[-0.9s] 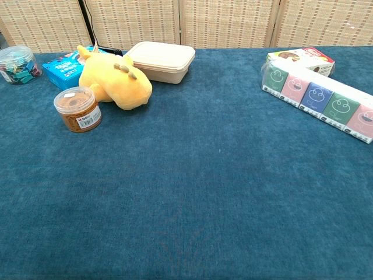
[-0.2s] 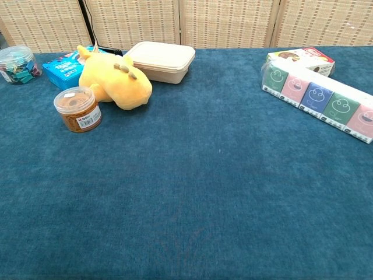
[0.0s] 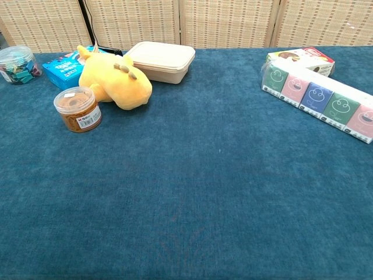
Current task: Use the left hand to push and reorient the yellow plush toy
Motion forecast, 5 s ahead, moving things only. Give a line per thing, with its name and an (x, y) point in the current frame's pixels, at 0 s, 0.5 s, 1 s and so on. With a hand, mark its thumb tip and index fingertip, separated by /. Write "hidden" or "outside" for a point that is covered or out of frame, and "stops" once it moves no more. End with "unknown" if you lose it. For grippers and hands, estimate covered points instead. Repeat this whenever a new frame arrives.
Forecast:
yellow plush toy: (115, 79) (115, 79) (115, 79) (115, 79) (123, 79) (124, 73) (117, 78) (115, 80) (116, 80) stops
left robot hand: outside (50, 1)/(51, 0) (98, 26)/(99, 9) (131, 56)/(129, 40) (156, 72)/(152, 56) (184, 82)/(185, 59) (175, 85)/(175, 62) (151, 72)/(148, 54) (142, 69)/(139, 52) (163, 81)/(166, 58) (172, 79)/(180, 51)

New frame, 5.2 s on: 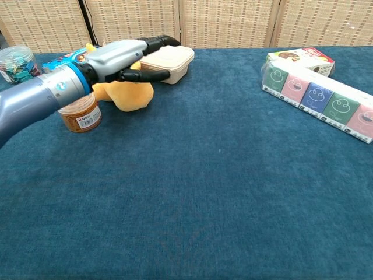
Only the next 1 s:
left robot hand: (169, 74)/(180, 44) (93, 63)/(105, 16) outside

